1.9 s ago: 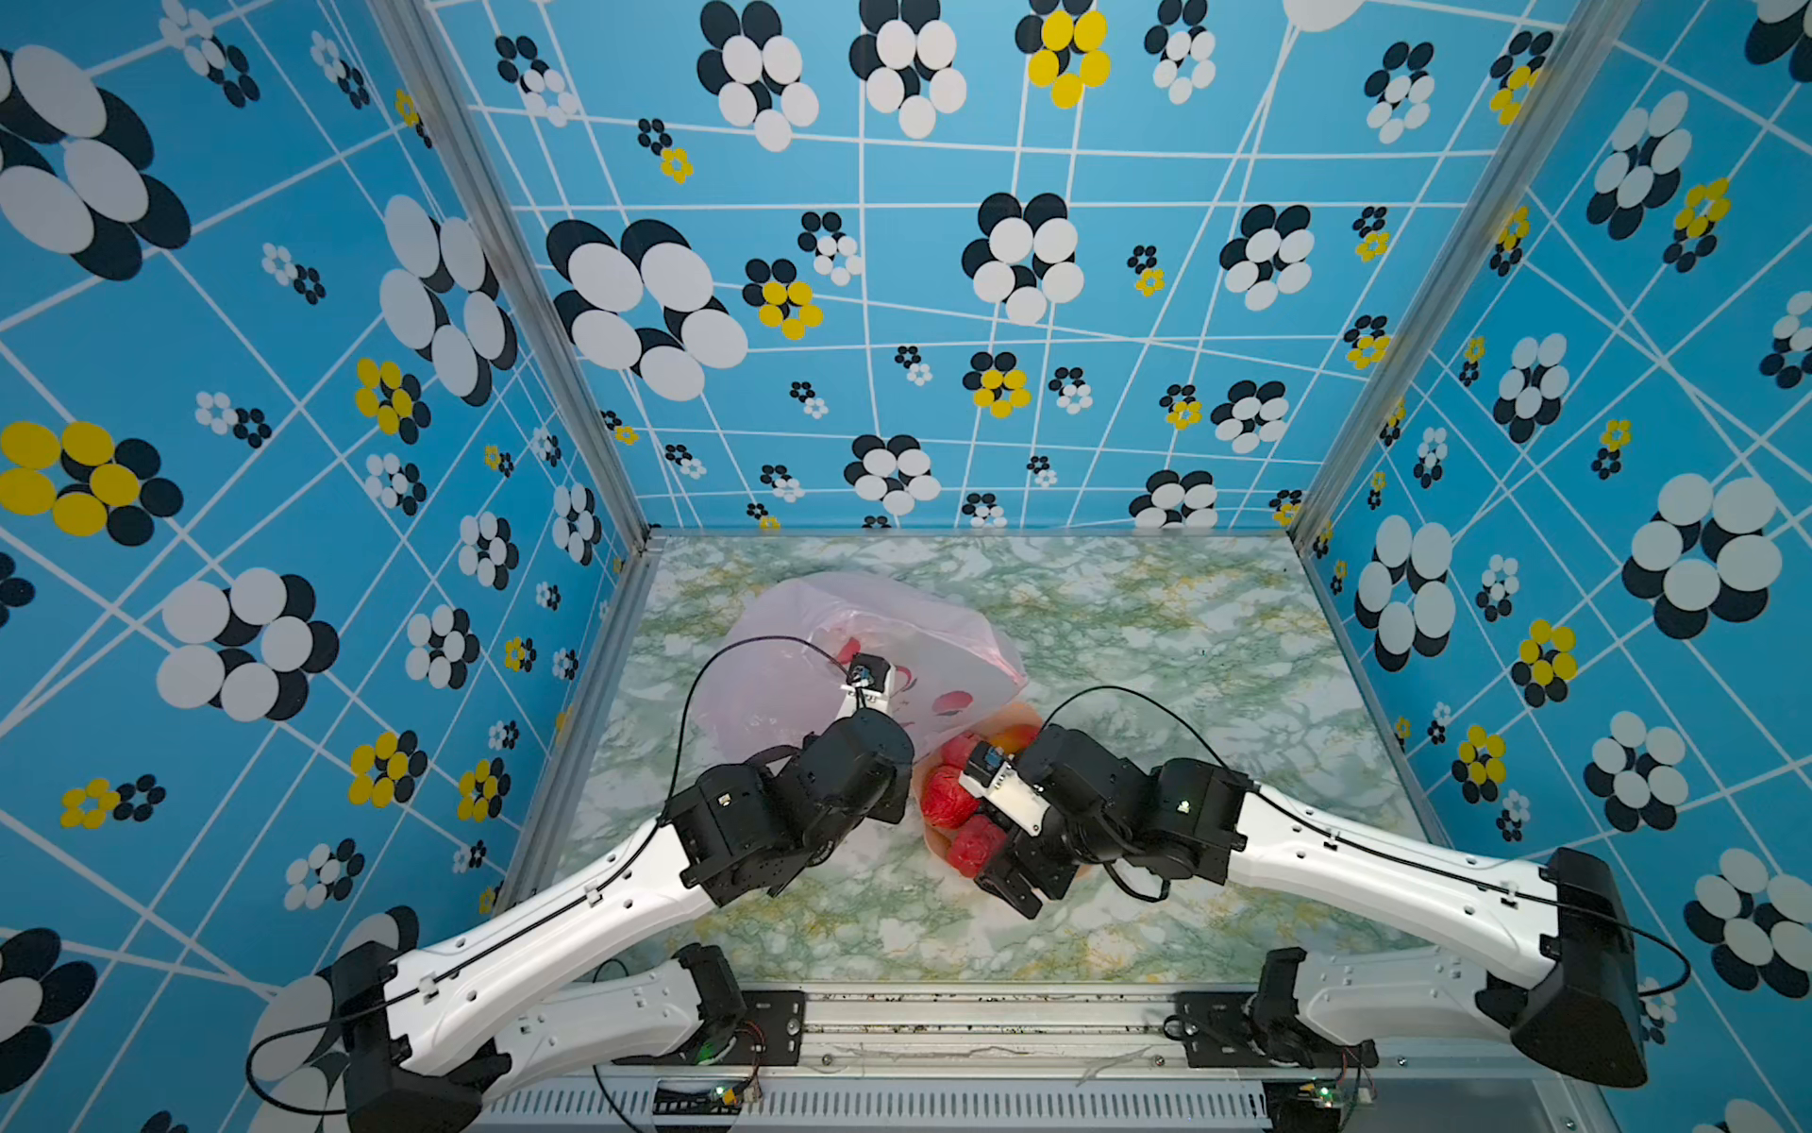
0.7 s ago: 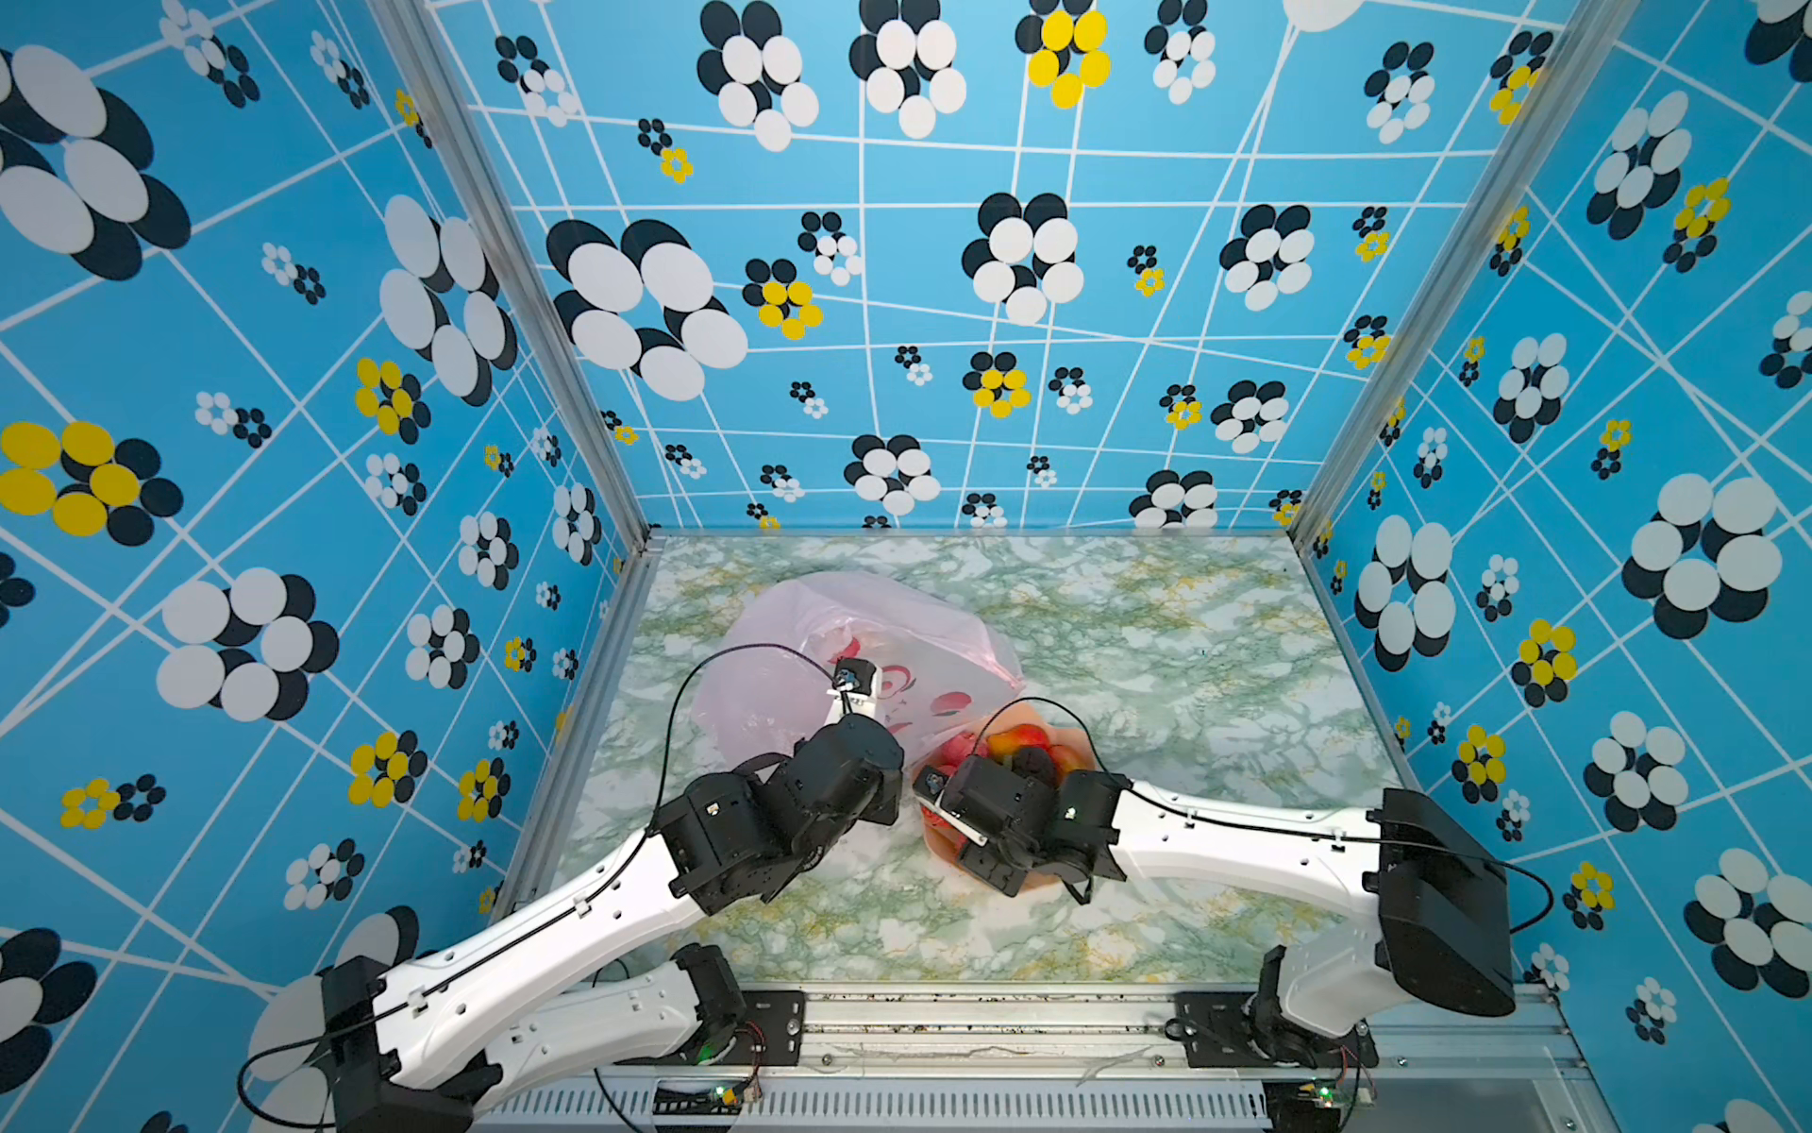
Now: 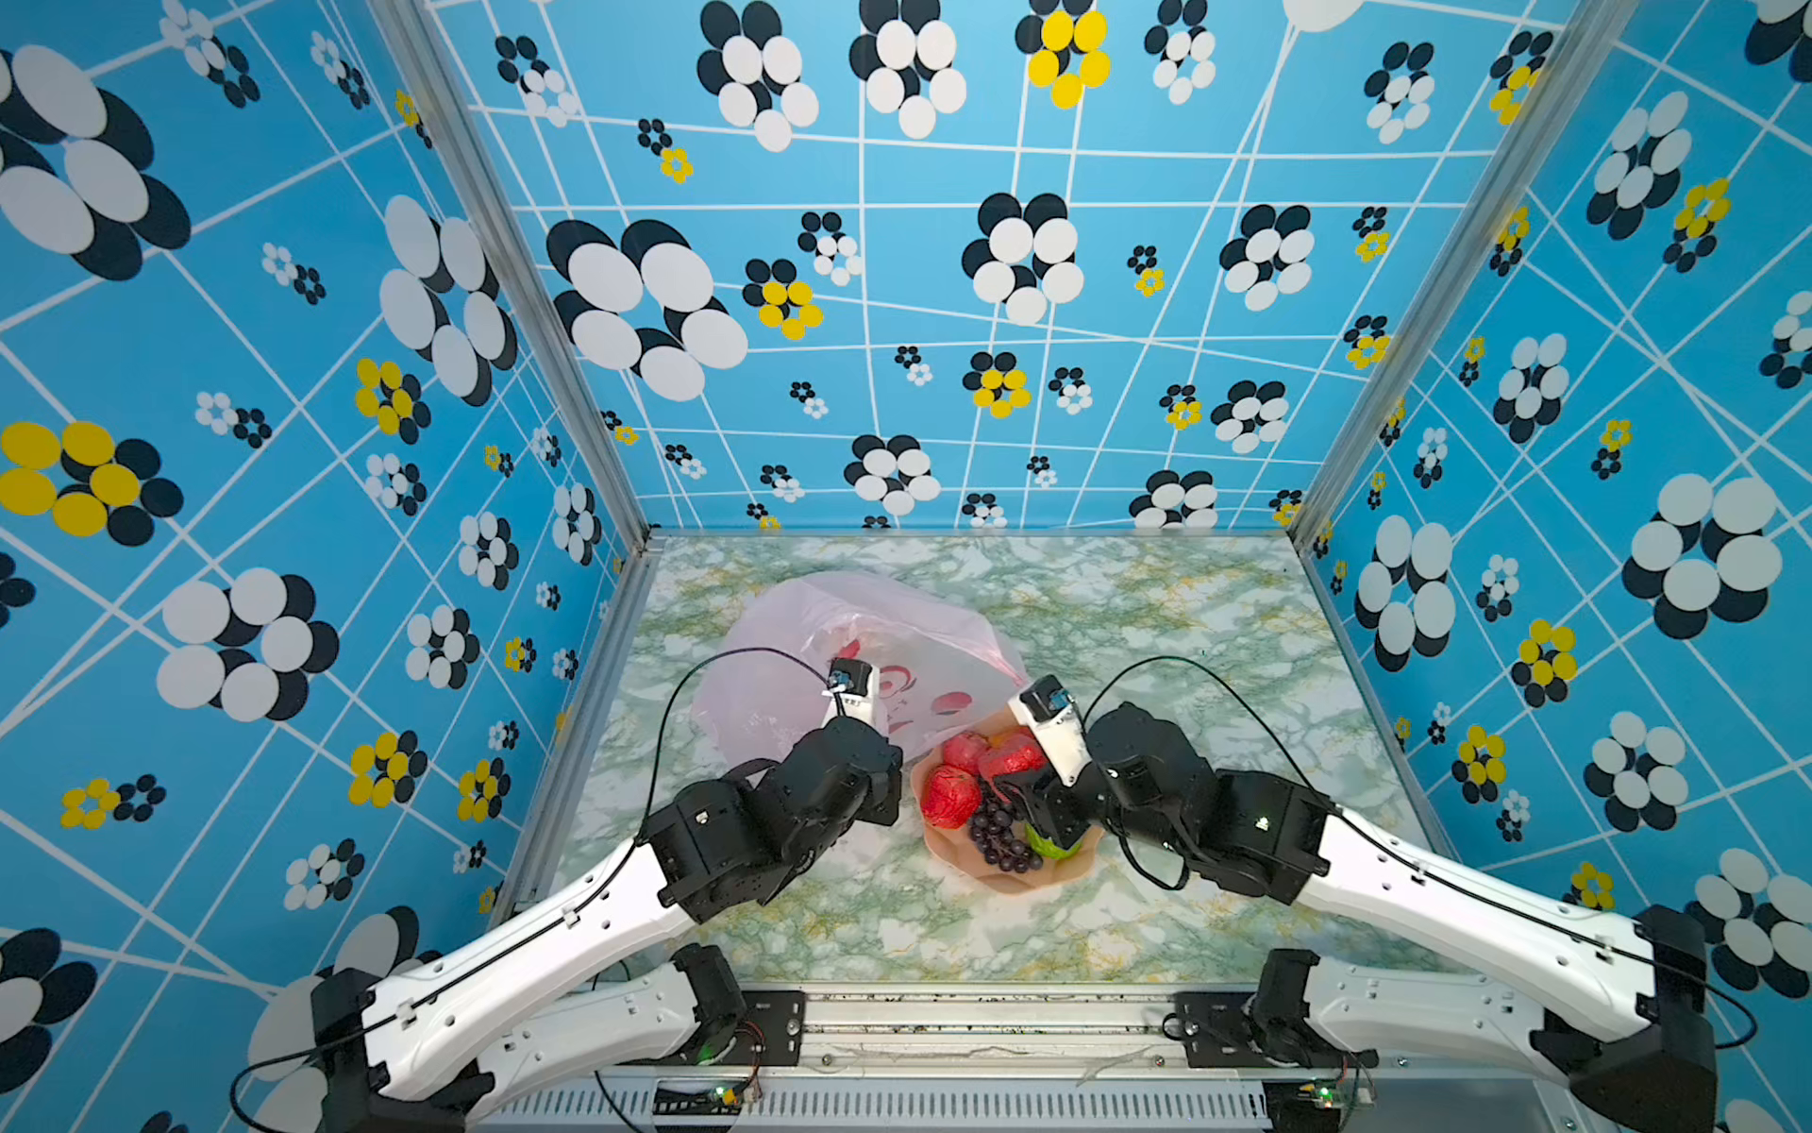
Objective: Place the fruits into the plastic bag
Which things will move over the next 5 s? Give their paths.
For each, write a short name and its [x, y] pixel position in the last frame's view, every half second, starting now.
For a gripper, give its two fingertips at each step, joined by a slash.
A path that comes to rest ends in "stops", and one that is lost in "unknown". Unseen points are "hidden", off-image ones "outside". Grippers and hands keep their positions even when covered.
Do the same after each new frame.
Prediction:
pink plastic bag: [858, 674] [858, 674] [855, 674] [879, 664] [903, 655] [919, 649] stops
red strawberry-like fruit: [1011, 759] [948, 705] hidden hidden hidden [944, 665] stops
robot's right gripper: [996, 782]/[1026, 754] [931, 705]/[964, 696] [865, 675]/[897, 678] [873, 650]/[928, 665] [987, 581]/[1047, 597] [987, 596]/[1044, 608] [978, 625]/[1021, 639] [979, 685]/[1017, 693] [1045, 796]/[1105, 773] [1053, 823]/[1122, 816] [1032, 819]/[1097, 822]

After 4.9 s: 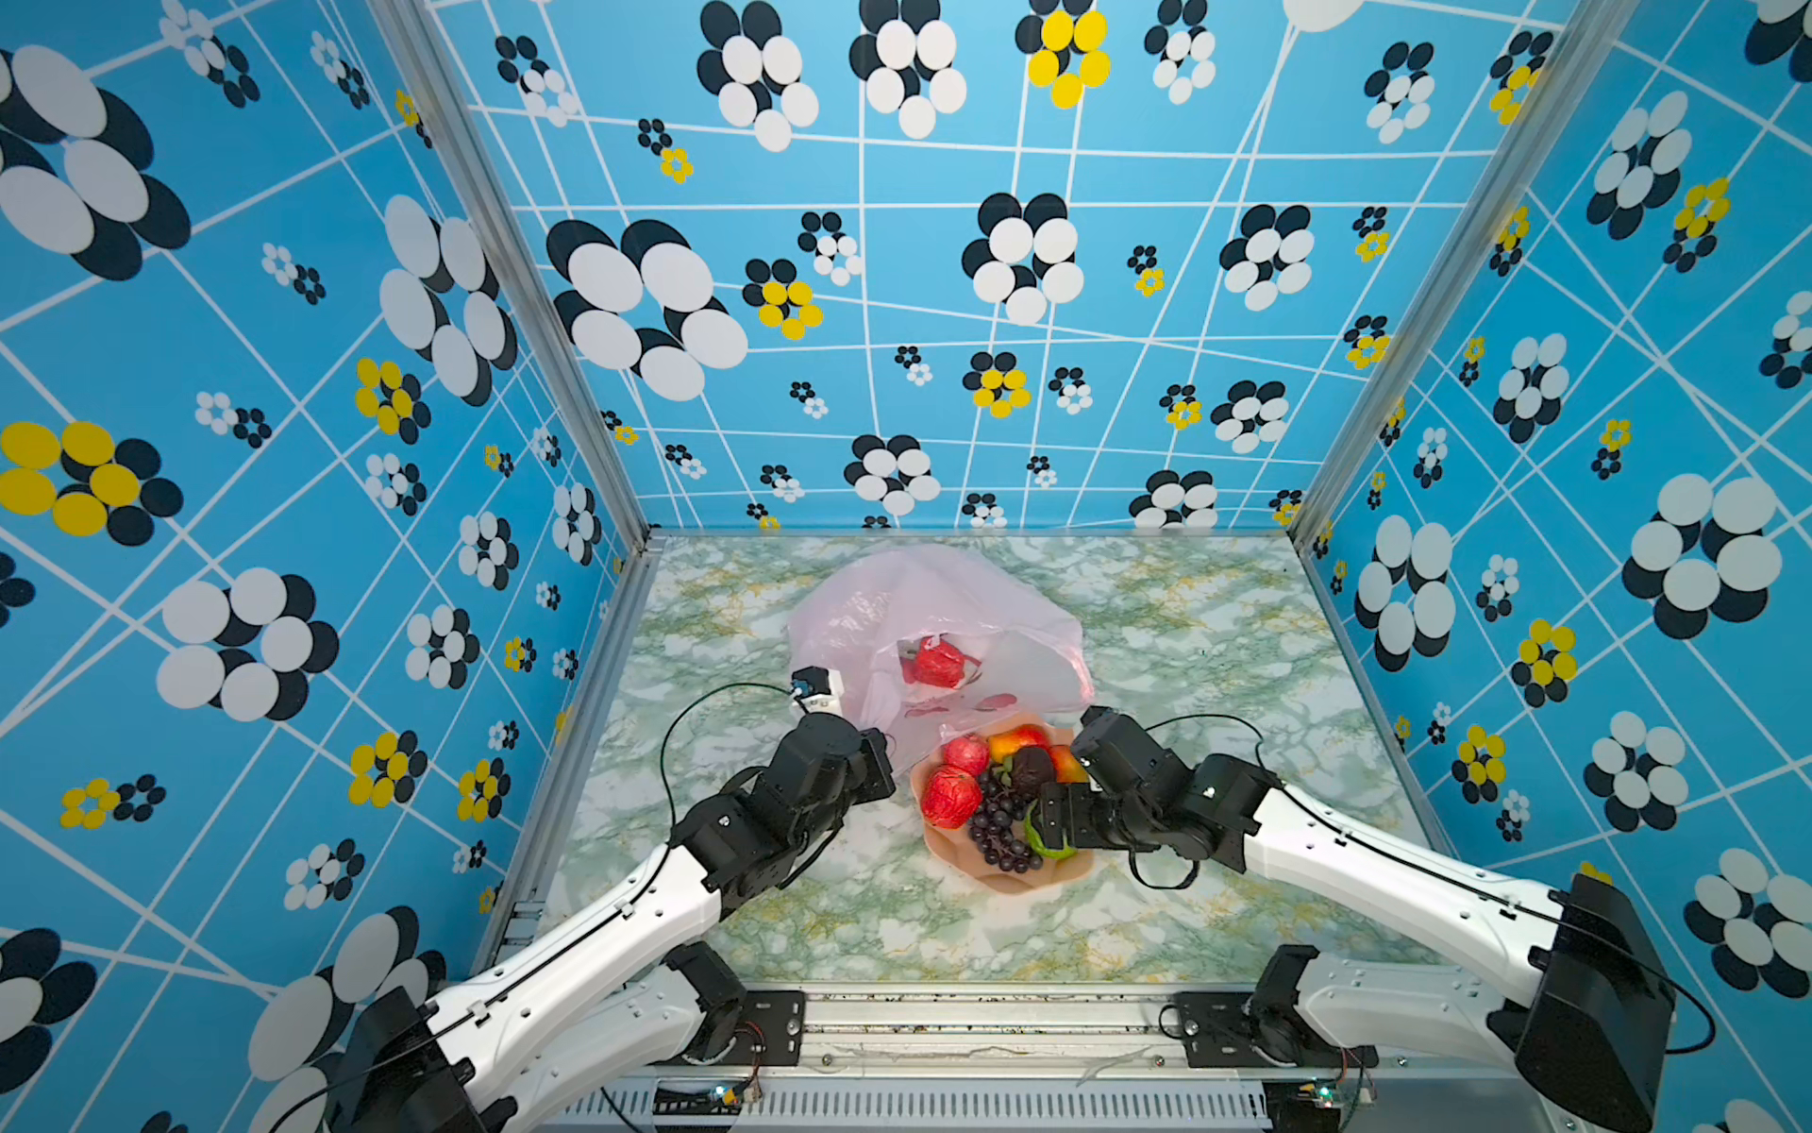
green fruit: [1053, 830] [1054, 831] [1055, 832] [1056, 833] [1057, 828] [1057, 813] [1002, 753] [939, 692] hidden hidden hidden
robot's right gripper: [1034, 819]/[1100, 820] [1027, 823]/[1095, 829] [1025, 821]/[1093, 829] [1023, 823]/[1084, 831] [1033, 819]/[1082, 826] [1036, 803]/[1083, 812] [992, 733]/[1035, 743] [897, 680]/[938, 690] [891, 624]/[936, 644] [884, 607]/[933, 631] [915, 633]/[965, 653]

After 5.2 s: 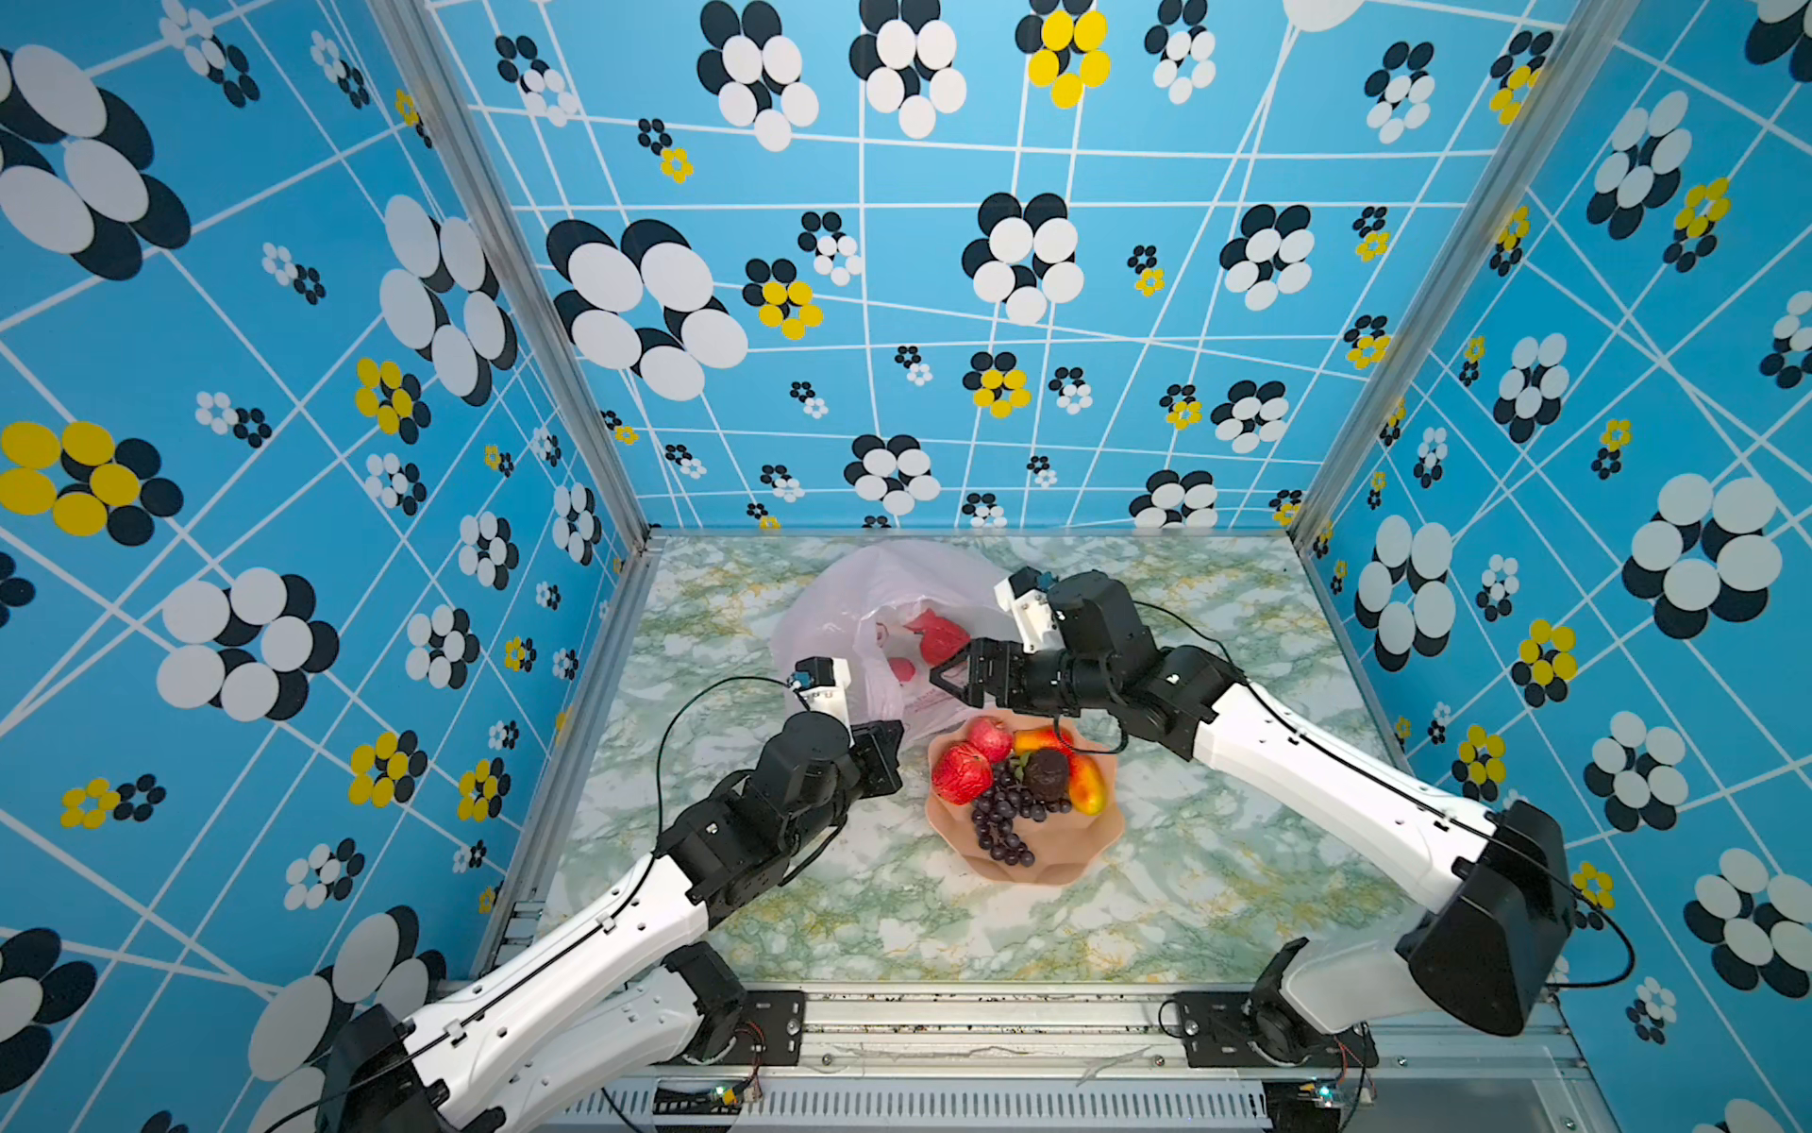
dark brown round fruit: [1048, 773] [1048, 773] [1048, 773] [1048, 773] [1047, 773] [1045, 773] [1041, 773] [1017, 757] [943, 684] [900, 629] [892, 633]
robot's right gripper: [932, 675]/[983, 685] [1028, 734]/[1093, 709] [1045, 750]/[1113, 720] [1045, 757]/[1102, 727] [1036, 777]/[1090, 749] [1019, 786]/[1071, 762] [1024, 779]/[1060, 763] [1010, 758]/[1043, 758] [932, 675]/[958, 688] [881, 620]/[925, 648] [890, 613]/[936, 638]

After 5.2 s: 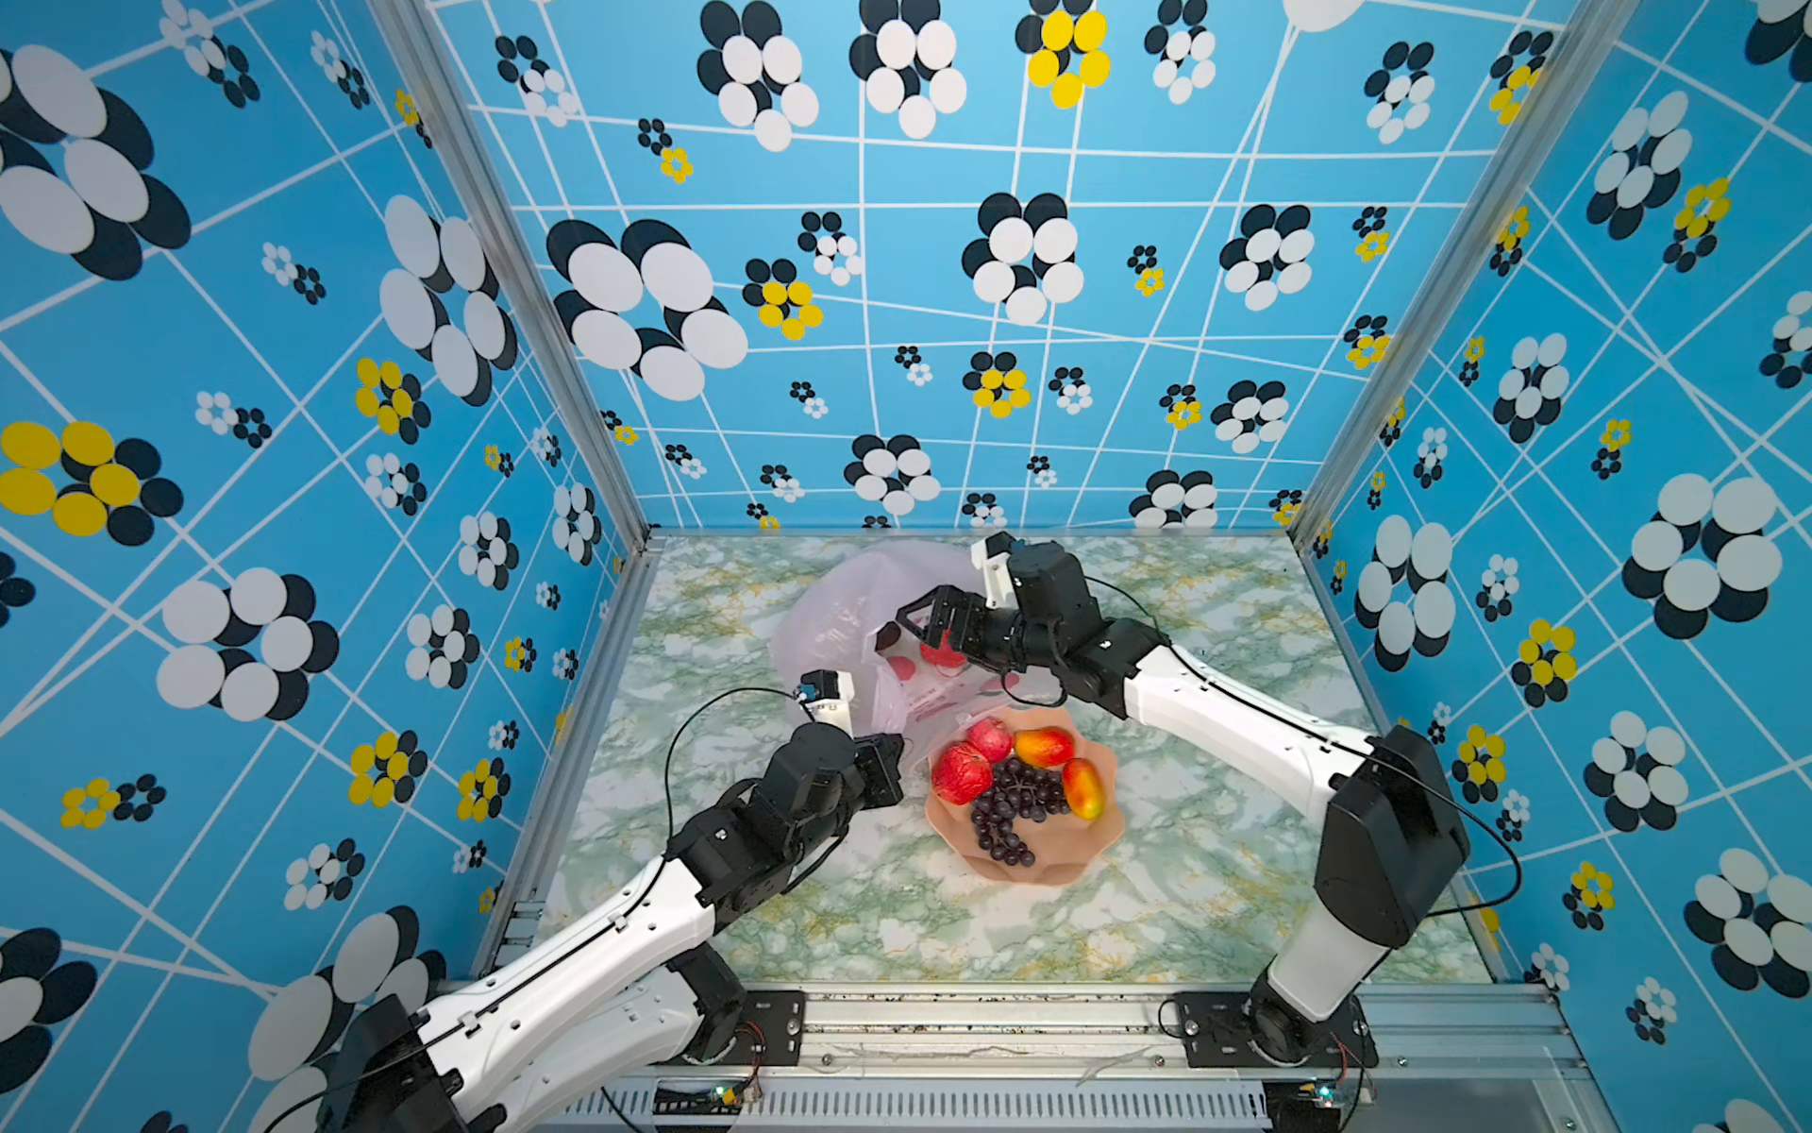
red apple: [960, 773] [960, 773] [960, 773] [960, 773] hidden hidden [965, 765] [968, 683] [912, 674] [895, 685] [895, 685]
robot's right gripper: [899, 616]/[946, 637] [975, 702]/[1037, 694] [982, 809]/[1040, 776] [951, 811]/[997, 764] [937, 799]/[978, 751] [949, 784]/[977, 752] [953, 782]/[985, 754] [955, 687]/[990, 679] [892, 668]/[936, 668] [940, 659]/[993, 655] [1039, 758]/[1100, 733]

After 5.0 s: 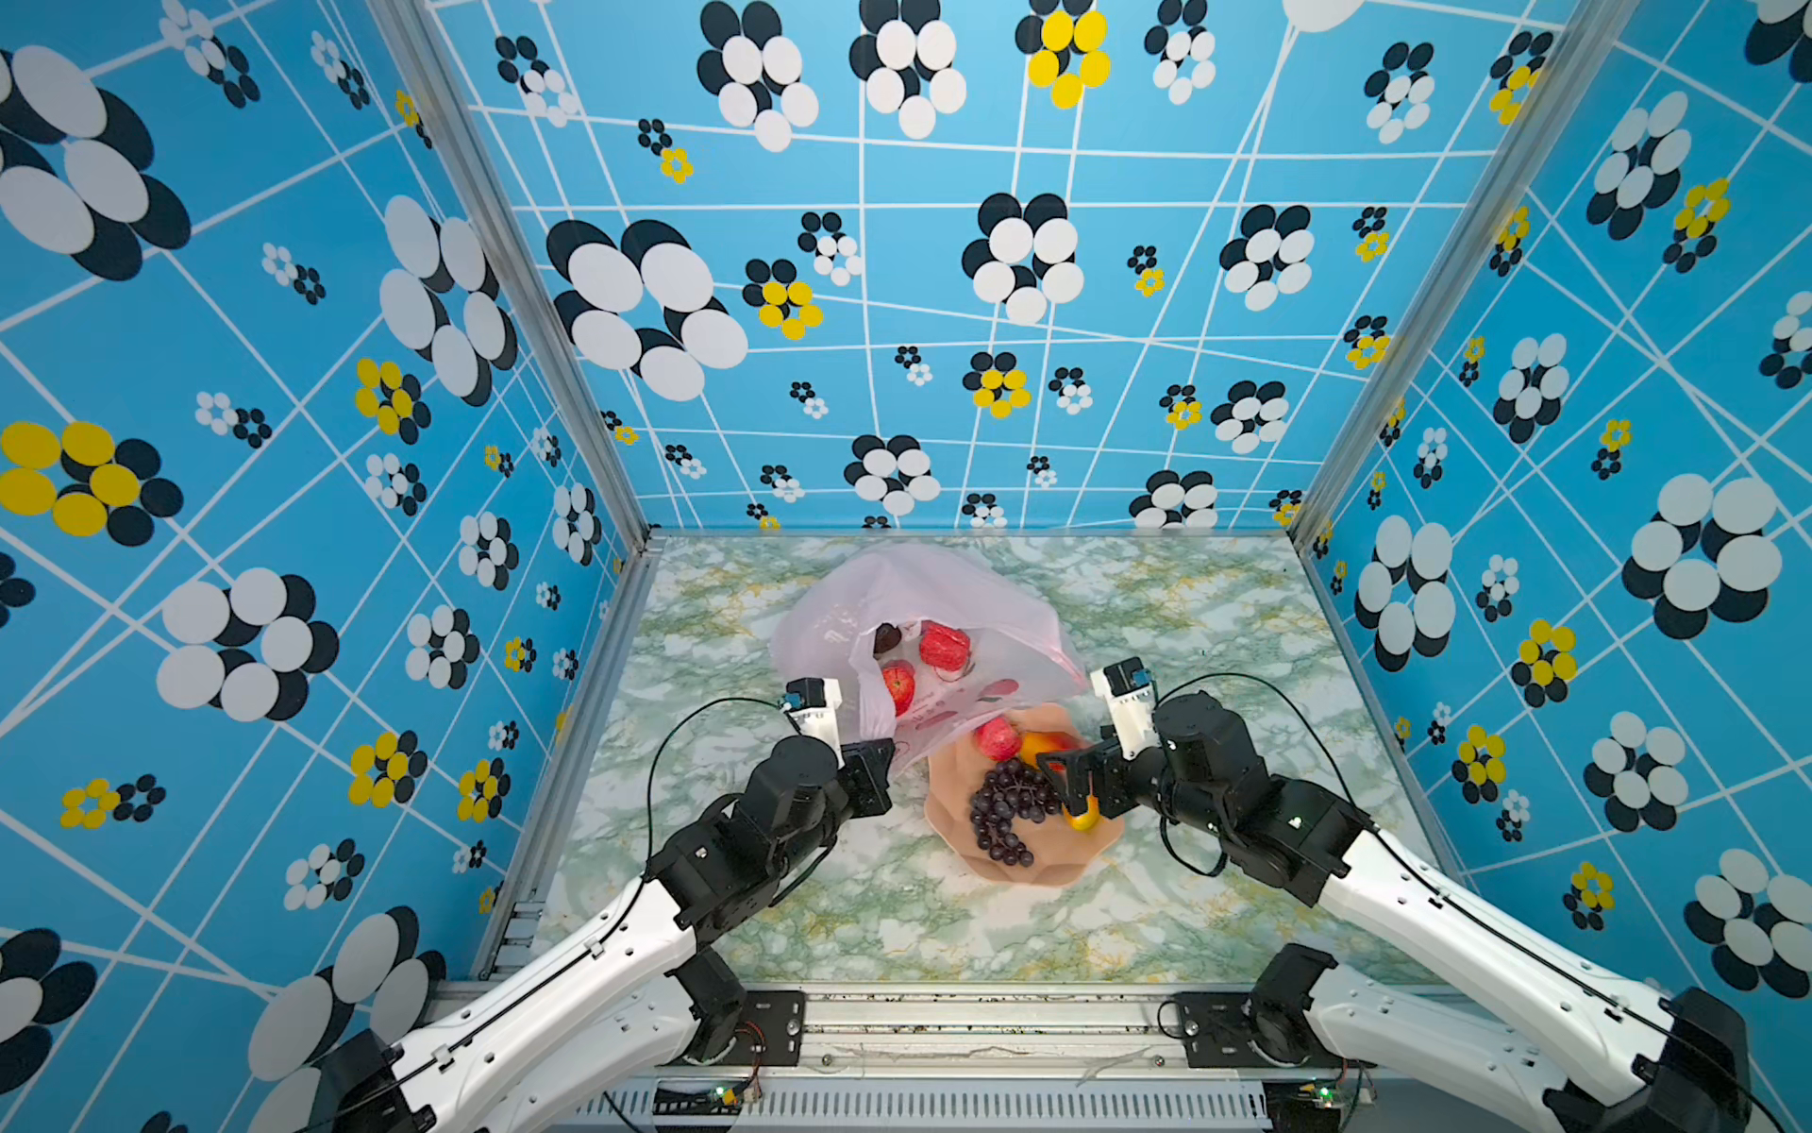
pink peach: [997, 739] [997, 739] [997, 739] [997, 739] hidden hidden hidden [997, 716] [958, 677] [914, 663] [899, 645]
robot's right gripper: [1039, 758]/[1100, 733] [1026, 765]/[1084, 730] [998, 740]/[1053, 701] [985, 735]/[1040, 694] [973, 737]/[1019, 703] [974, 755]/[1013, 726] [980, 743]/[1005, 725] [992, 724]/[1019, 716] [958, 673]/[984, 669] [886, 645]/[911, 646] [894, 649]/[944, 650]

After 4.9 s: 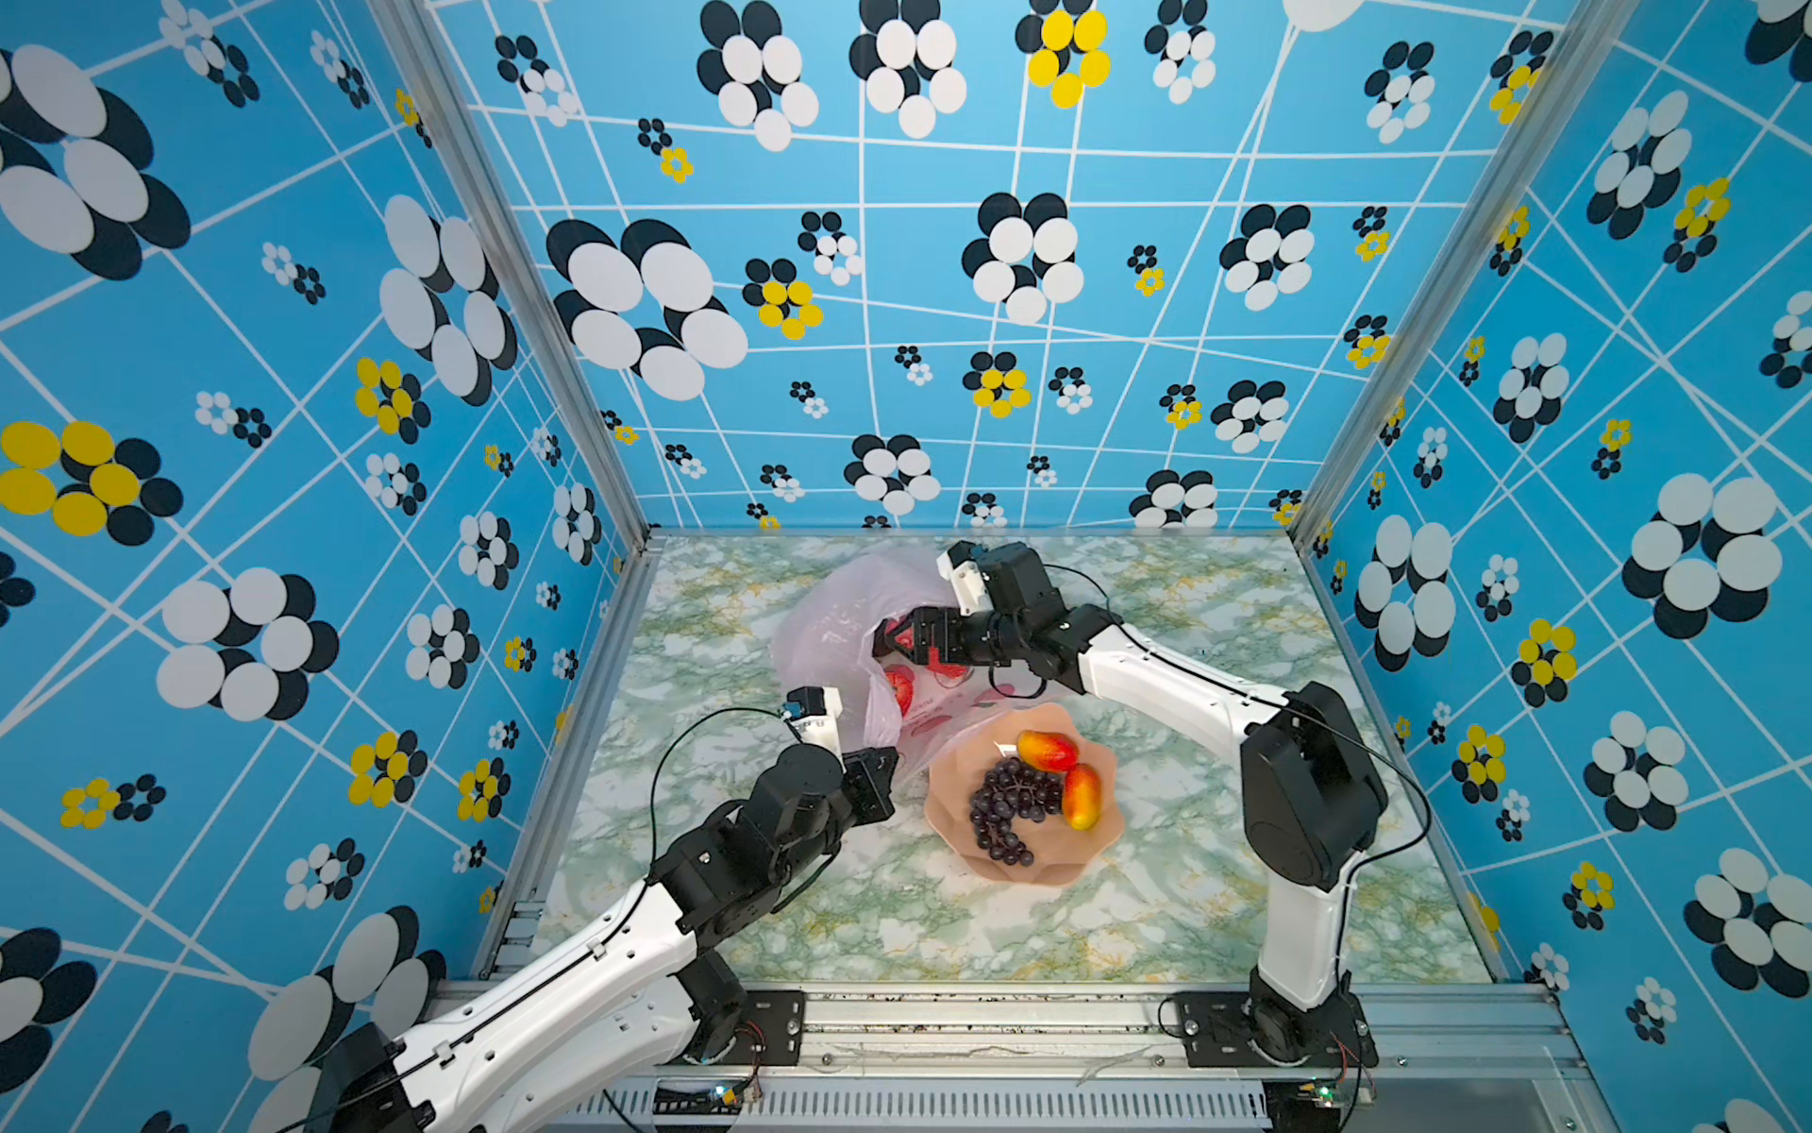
yellow-orange mango: [1082, 799] [1082, 799] [1082, 799] [1082, 799] hidden hidden [1064, 782] [998, 731] [939, 681] stops
robot's right gripper: [888, 638]/[938, 640] [965, 666]/[1017, 655] [1065, 797]/[1119, 787] [1070, 813]/[1119, 809] [1059, 813]/[1102, 809] [1057, 799]/[1089, 798] [1057, 801]/[1083, 809] [973, 741]/[1000, 747] [923, 679]/[954, 688] [919, 631]/[971, 642] [1008, 739]/[1056, 695]

